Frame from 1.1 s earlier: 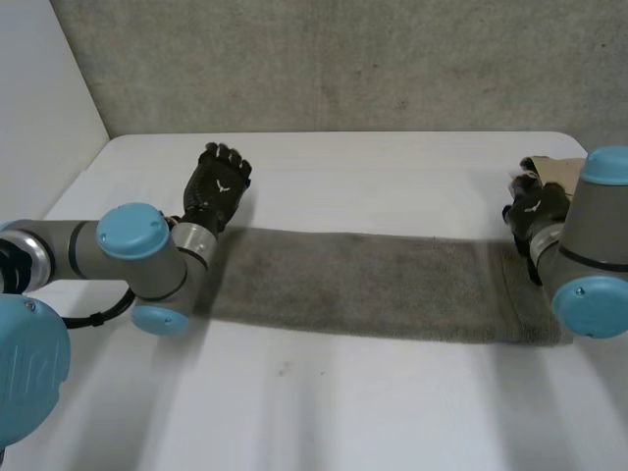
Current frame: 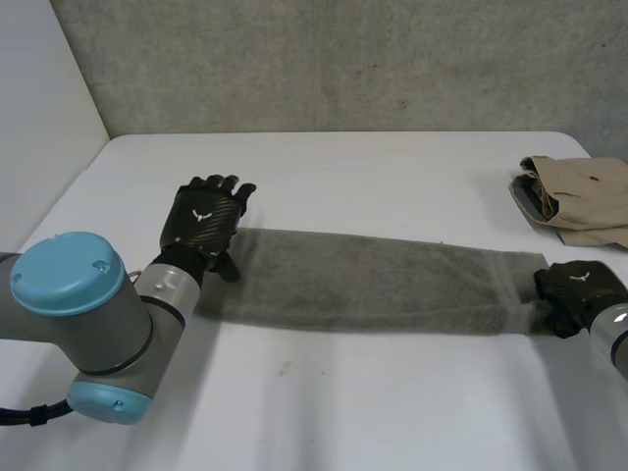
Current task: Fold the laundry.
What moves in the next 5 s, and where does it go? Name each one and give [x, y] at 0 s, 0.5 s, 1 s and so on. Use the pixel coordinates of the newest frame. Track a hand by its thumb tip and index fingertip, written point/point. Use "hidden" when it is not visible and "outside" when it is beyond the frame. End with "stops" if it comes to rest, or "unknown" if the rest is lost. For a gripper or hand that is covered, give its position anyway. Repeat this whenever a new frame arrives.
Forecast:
gray towel: [375, 284] [364, 287] [356, 291] [352, 295] [349, 299] [346, 301] [342, 301] [339, 301] [340, 297] [386, 279] [468, 227]
left robot hand: [234, 277]/[251, 187] [231, 271]/[248, 179] [233, 266]/[250, 172] [255, 266]/[273, 171] [277, 267]/[296, 169] [295, 266]/[320, 165] [305, 264]/[344, 159] [313, 263]/[363, 155] [316, 268]/[365, 160] [318, 272]/[367, 164] [316, 274]/[365, 167]
right robot hand: [547, 320]/[540, 291] [386, 314]/[375, 293] [265, 308]/[249, 286] [305, 300]/[285, 252] [346, 292]/[320, 217] [371, 304]/[341, 213] [372, 347]/[339, 256] [372, 373]/[338, 288] [362, 337]/[338, 281] [405, 298]/[387, 254] [479, 219]/[465, 176]

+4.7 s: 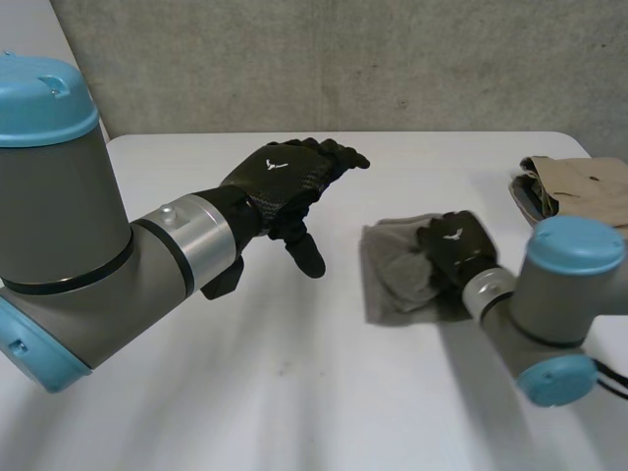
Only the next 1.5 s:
gray towel: [417, 269] [502, 199] [574, 179] [599, 187]
left robot hand: [318, 273]/[367, 165] [315, 275]/[364, 169] [314, 282]/[362, 178] [313, 281]/[360, 178]
right robot hand: [437, 282]/[420, 238] [507, 176]/[494, 134] [579, 168]/[585, 128] [620, 153]/[620, 109]

